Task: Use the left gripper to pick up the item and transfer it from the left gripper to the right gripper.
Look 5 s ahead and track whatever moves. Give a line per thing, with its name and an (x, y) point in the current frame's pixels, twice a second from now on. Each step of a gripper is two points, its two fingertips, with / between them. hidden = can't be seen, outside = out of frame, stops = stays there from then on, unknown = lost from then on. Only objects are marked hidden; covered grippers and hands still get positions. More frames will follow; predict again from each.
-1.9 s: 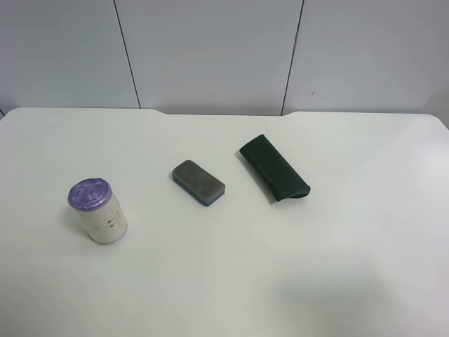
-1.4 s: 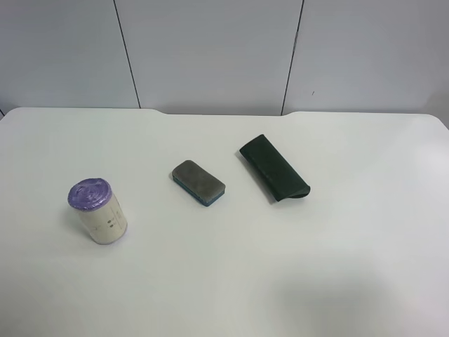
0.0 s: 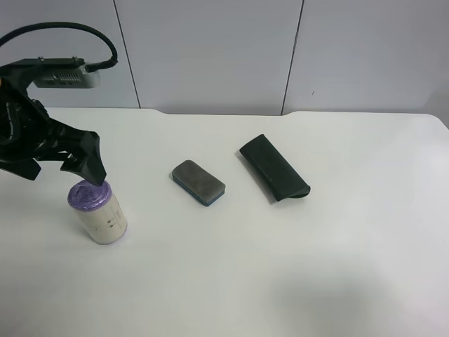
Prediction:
purple bag roll with cream label: (98, 211) (98, 211) (97, 211) (94, 209) (97, 193) (120, 146) (171, 124) (180, 120) (181, 124) (184, 134) (185, 135)
left gripper: (101, 184)/(34, 179) (119, 195)/(57, 189) (116, 213)/(60, 203) (109, 215)/(68, 208) (113, 198)/(74, 192) (133, 151)/(107, 145) (176, 130)/(163, 112) (182, 126)/(173, 106) (181, 130)/(173, 110) (174, 147)/(181, 118) (170, 152)/(182, 118)

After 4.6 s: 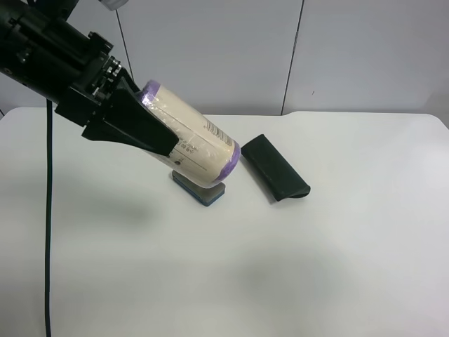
purple bag roll with cream label: (184, 135) (185, 135) (185, 135) (188, 131) (196, 118) (197, 116) (198, 118) (196, 124) stops
left gripper: (173, 149)/(182, 119) (170, 152)/(182, 118) (169, 156)/(181, 115) (170, 155)/(183, 111) (176, 147)/(189, 93) (178, 145)/(190, 91) (180, 142)/(192, 88) (192, 128)/(197, 74) (186, 128)/(193, 73) (150, 128)/(162, 58) outside
right gripper: outside (347, 149)/(385, 103) (231, 173)/(258, 121) (200, 184)/(227, 126) (192, 188)/(221, 128) (191, 183)/(216, 131) (191, 181)/(214, 133) (194, 178)/(216, 132) stops

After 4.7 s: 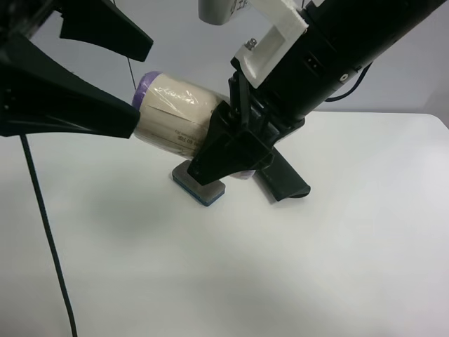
purple bag roll with cream label: (196, 124) (196, 124) (196, 124) (196, 123) (194, 112) (229, 99) (327, 90) (377, 108) (364, 144) (357, 157) (353, 175)
right gripper: (194, 178)/(216, 132) (194, 178)/(216, 132) (194, 178)/(216, 132) (194, 177)/(216, 131) (190, 166)/(214, 122) (217, 144)/(250, 109) (303, 120)/(350, 102) (354, 131)/(399, 119) (347, 164)/(384, 153) (342, 176)/(377, 166) (333, 179)/(377, 172)

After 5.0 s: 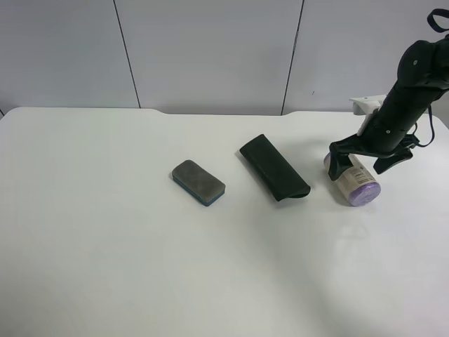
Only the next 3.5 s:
right gripper: (333, 179)/(377, 172) (365, 153)/(409, 145) (398, 128)/(441, 119) outside outside outside outside outside

